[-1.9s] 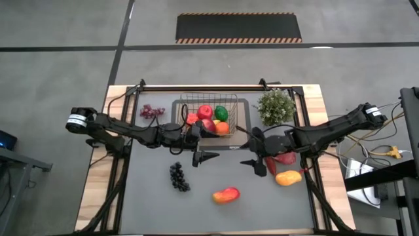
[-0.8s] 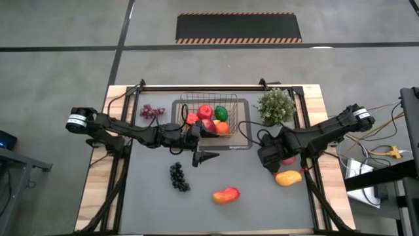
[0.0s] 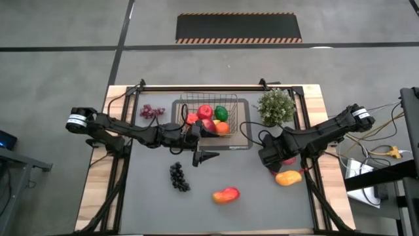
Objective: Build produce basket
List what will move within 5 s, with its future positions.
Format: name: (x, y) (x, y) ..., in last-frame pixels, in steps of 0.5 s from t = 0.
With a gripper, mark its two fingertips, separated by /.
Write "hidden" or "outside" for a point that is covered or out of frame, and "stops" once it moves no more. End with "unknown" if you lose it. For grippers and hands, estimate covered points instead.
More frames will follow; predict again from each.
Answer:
pink dragon fruit: (285, 155) (285, 155) (285, 155) (285, 156) (287, 157) (288, 158) (287, 157) (286, 156) (279, 156) (252, 142) (227, 119)
robot's left gripper: (219, 136)/(220, 153) (219, 133)/(219, 150) (216, 130)/(216, 147) (215, 129)/(215, 146) (215, 129)/(215, 146) (215, 129)/(215, 146) (215, 128)/(215, 146) (215, 129)/(215, 147) (215, 129)/(215, 147) (215, 128)/(214, 146) (210, 123)/(208, 141)
robot's right gripper: (274, 157)/(281, 145) (275, 155)/(284, 144) (272, 154)/(281, 143) (271, 154)/(276, 145) (272, 150)/(272, 150) (269, 148)/(270, 146) (270, 151)/(276, 143) (271, 149)/(274, 145) (269, 145)/(269, 145) (239, 133)/(239, 133) (224, 109)/(224, 109)

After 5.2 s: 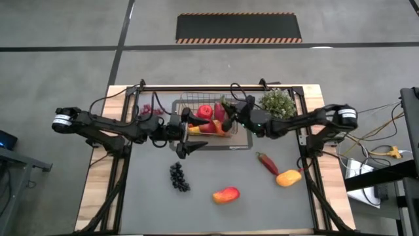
robot's left gripper: (210, 123)/(208, 141) (210, 123)/(209, 142) (210, 123)/(208, 142) (208, 121)/(209, 139) (199, 113)/(207, 127) (160, 95)/(172, 104) (149, 105)/(157, 116) (148, 104)/(156, 116) (149, 107)/(154, 114) (149, 107)/(153, 112) (150, 99)/(153, 101)
robot's right gripper: (222, 102)/(222, 102) (223, 96)/(224, 96) (221, 98)/(227, 95) (226, 99)/(236, 92) (234, 107)/(242, 99) (236, 124)/(241, 114) (231, 129)/(236, 120) stops

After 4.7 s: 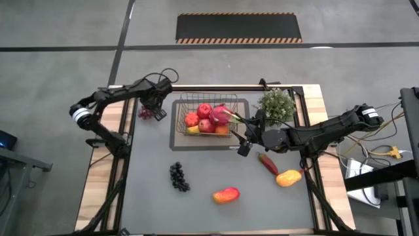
red grape bunch: (149, 113) (149, 112) (149, 112) (149, 112) (148, 113) (147, 113) (153, 106) (170, 96) (192, 106) (201, 114) (201, 113)
robot's left gripper: (149, 106)/(152, 109) (152, 95)/(154, 97) (154, 108)/(156, 110) (146, 104)/(151, 111) (149, 109)/(153, 115) (151, 112)/(151, 113) (150, 105)/(150, 105) (168, 93)/(168, 93) (188, 103)/(188, 103) (203, 113)/(203, 113) (193, 104)/(193, 104)

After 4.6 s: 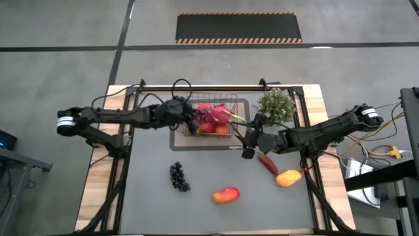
red grape bunch: (202, 116) (200, 113) (198, 109) (196, 106) stops
red-yellow mango: (226, 195) (226, 195) (226, 195) (226, 195) (226, 195) (226, 195) (226, 194) (224, 187) (222, 181) (222, 172) (221, 166)
robot's left gripper: (200, 111)/(200, 111) (192, 104)/(192, 104) (191, 103)/(194, 106) (198, 107)/(201, 112) (210, 137)/(212, 143) (210, 165)/(210, 172) (211, 170)/(211, 177) (211, 170)/(211, 177) (212, 165)/(212, 173) (210, 160)/(210, 175) (217, 161)/(217, 175)
robot's right gripper: (235, 135)/(239, 125) (236, 135)/(240, 126) (237, 135)/(240, 126) (235, 155)/(237, 144) (231, 174)/(232, 162) (233, 191)/(230, 175) (230, 205)/(227, 190) (229, 201)/(227, 191) (225, 187)/(224, 177) (226, 175)/(226, 164) (224, 172)/(224, 161)

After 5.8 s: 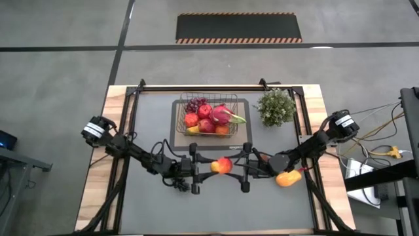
red-yellow mango: (221, 166) (216, 153) (203, 131) (193, 117) (193, 117) (193, 119) stops
robot's left gripper: (218, 163)/(218, 171) (216, 156)/(218, 163) (199, 122)/(203, 127) (192, 110)/(197, 114) (192, 112)/(198, 116) (193, 113)/(201, 120) (193, 118)/(201, 127) (199, 140)/(204, 153) stops
robot's right gripper: (223, 172)/(224, 158) (225, 172)/(226, 153) (230, 162)/(234, 144) (230, 160)/(234, 143) (229, 160)/(234, 142) (229, 160)/(234, 142) (230, 160)/(234, 142) (228, 168)/(230, 150) (256, 169)/(265, 157) (264, 166)/(274, 155) (258, 167)/(267, 157)

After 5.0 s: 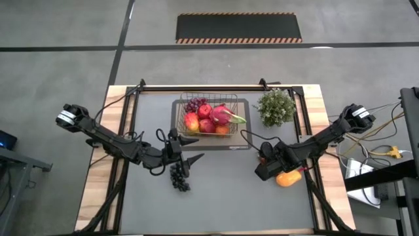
dark red chili pepper: (268, 164) (268, 164) (250, 161) (231, 158) (218, 155) (215, 152) (213, 148) (208, 142) (202, 132) (196, 120) (192, 111)
robot's left gripper: (199, 141)/(204, 153) (199, 146)/(203, 158) (199, 155)/(201, 169) (190, 155)/(190, 169) stops
robot's right gripper: (258, 167)/(267, 157) (260, 165)/(266, 158) (254, 163)/(256, 160) (224, 168)/(224, 163) (208, 150)/(208, 145) (206, 147)/(207, 142) (206, 147)/(207, 142) (205, 146)/(207, 141) (198, 135)/(200, 130) (194, 110)/(197, 106) (190, 108)/(198, 99)

